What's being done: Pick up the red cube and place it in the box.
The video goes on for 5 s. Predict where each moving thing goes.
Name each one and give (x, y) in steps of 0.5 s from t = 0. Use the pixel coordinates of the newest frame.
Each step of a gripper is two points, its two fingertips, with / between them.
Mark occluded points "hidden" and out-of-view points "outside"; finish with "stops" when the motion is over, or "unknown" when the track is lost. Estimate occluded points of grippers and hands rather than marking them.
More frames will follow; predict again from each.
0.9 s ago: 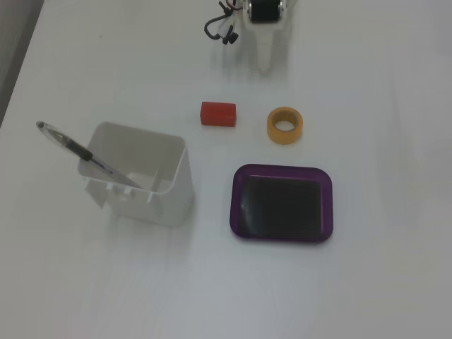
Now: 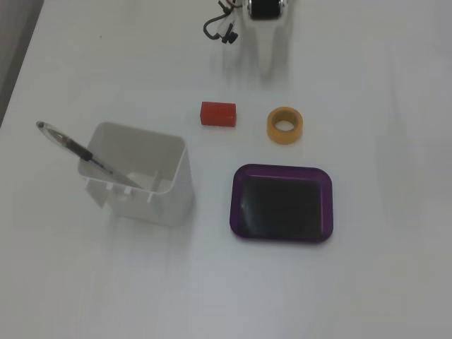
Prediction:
red cube: (218, 114) (218, 114) (218, 114) (218, 114) (218, 114) (219, 111) (262, 79) (283, 111) (272, 171) (264, 193) (262, 195)
gripper: (265, 63)/(265, 63) (232, 52)/(229, 55) (213, 63)/(206, 86) (224, 87)/(221, 114) (228, 100)/(226, 126) (229, 105)/(228, 115) (245, 84)/(246, 89) (301, 116)/(302, 120) (270, 184)/(269, 189) (272, 189)/(272, 194) (270, 166)/(270, 180)

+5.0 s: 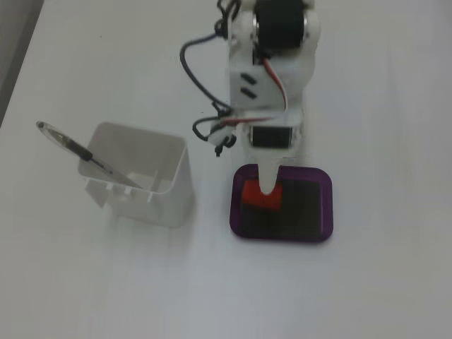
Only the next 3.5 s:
gripper: (270, 166)/(270, 180) outside outside (267, 47)/(267, 49) (266, 62)/(266, 66) stops

